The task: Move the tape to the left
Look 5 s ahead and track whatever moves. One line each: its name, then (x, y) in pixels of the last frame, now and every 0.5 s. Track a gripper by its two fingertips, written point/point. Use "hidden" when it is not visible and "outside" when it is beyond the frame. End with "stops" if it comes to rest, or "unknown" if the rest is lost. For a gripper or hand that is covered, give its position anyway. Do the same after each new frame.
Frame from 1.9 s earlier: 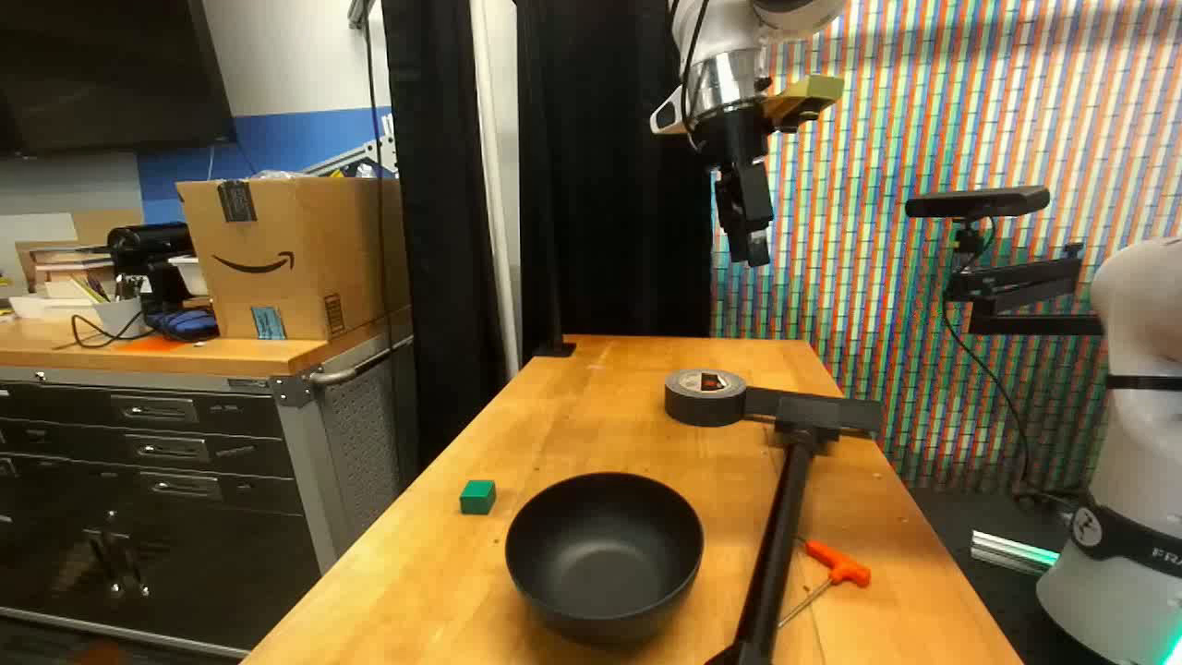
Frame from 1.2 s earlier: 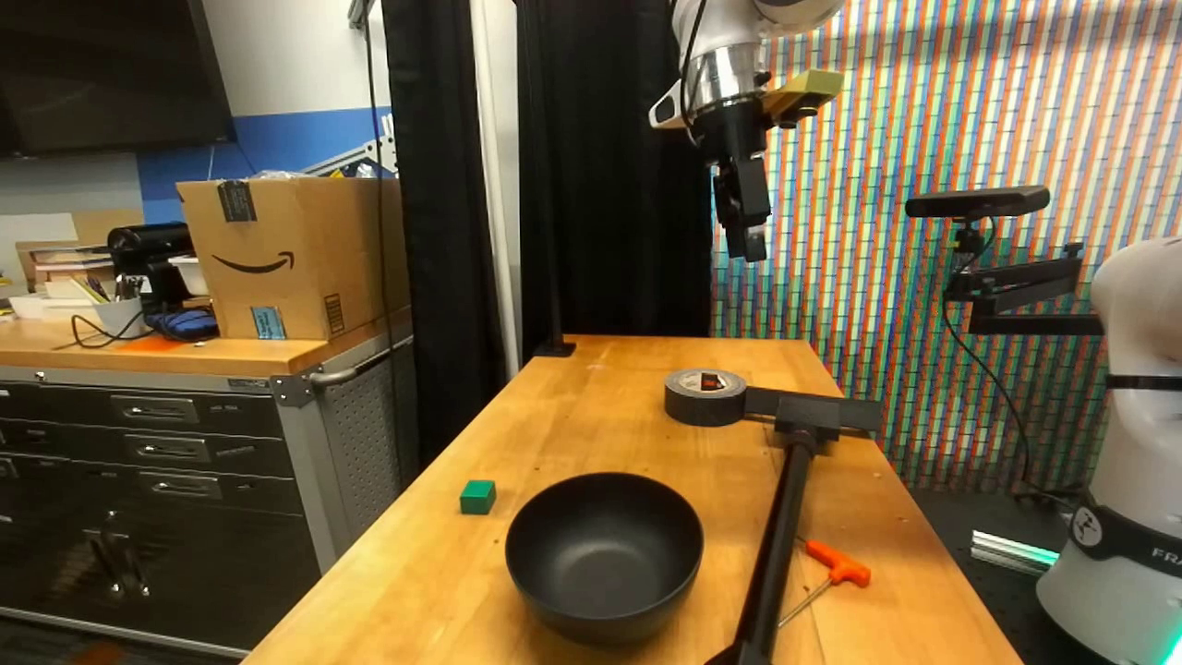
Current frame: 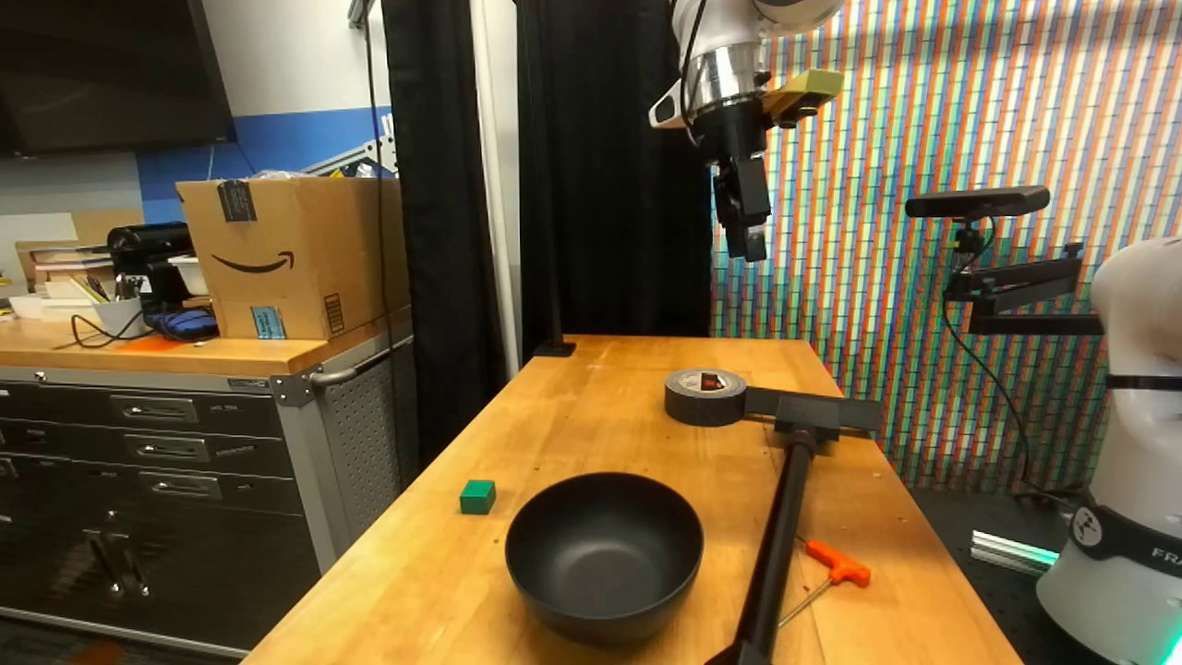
gripper: (738, 256)/(756, 261) (738, 256)/(756, 261) (738, 256)/(756, 261) (738, 256)/(756, 261) (732, 257)/(750, 263) (720, 252)/(735, 256) (722, 248)/(730, 250) (714, 251)/(723, 254) (708, 283)/(715, 287) (709, 321)/(715, 327) (704, 330)/(712, 338)

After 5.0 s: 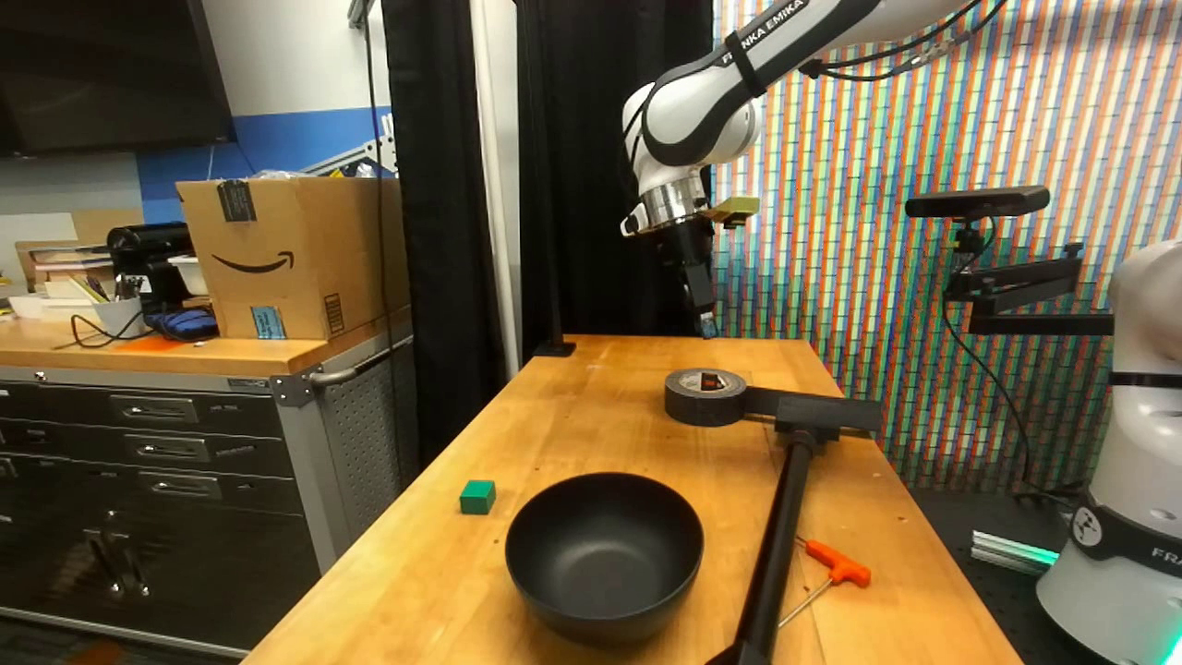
gripper: (704, 330)/(712, 338) (709, 346)/(717, 356) (711, 358)/(719, 368) (707, 376)/(717, 387) (708, 389)/(718, 401) (707, 388)/(717, 400) (709, 394)/(719, 406) (712, 400)/(720, 411) (713, 404)/(716, 409) (712, 403)/(716, 408) (694, 408)/(700, 413)

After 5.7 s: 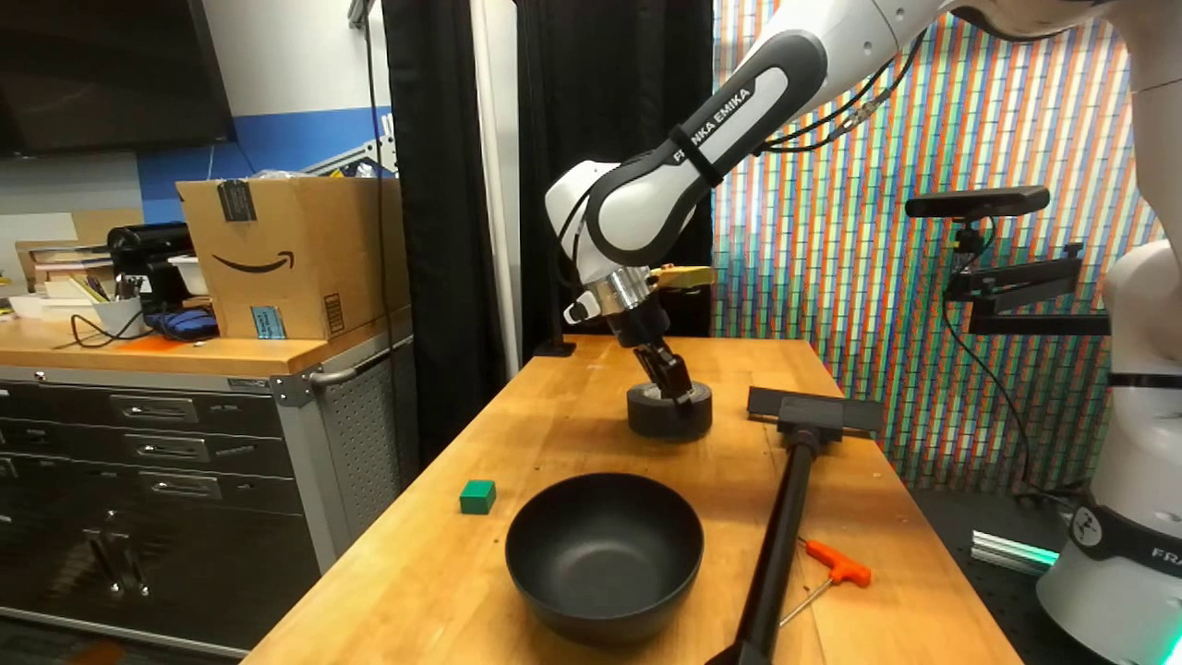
gray duct tape roll: (670, 408) (656, 408) (648, 407) (640, 404) (634, 401) (628, 397) (625, 399) (626, 410) (629, 418) stops
gripper: (680, 407)/(689, 413) (667, 404)/(679, 410) (662, 401)/(675, 406) (654, 397)/(667, 403) (646, 393)/(659, 399) (640, 390)/(653, 396) (637, 389)/(651, 395) (640, 398)/(654, 403) (642, 408)/(658, 410) stops

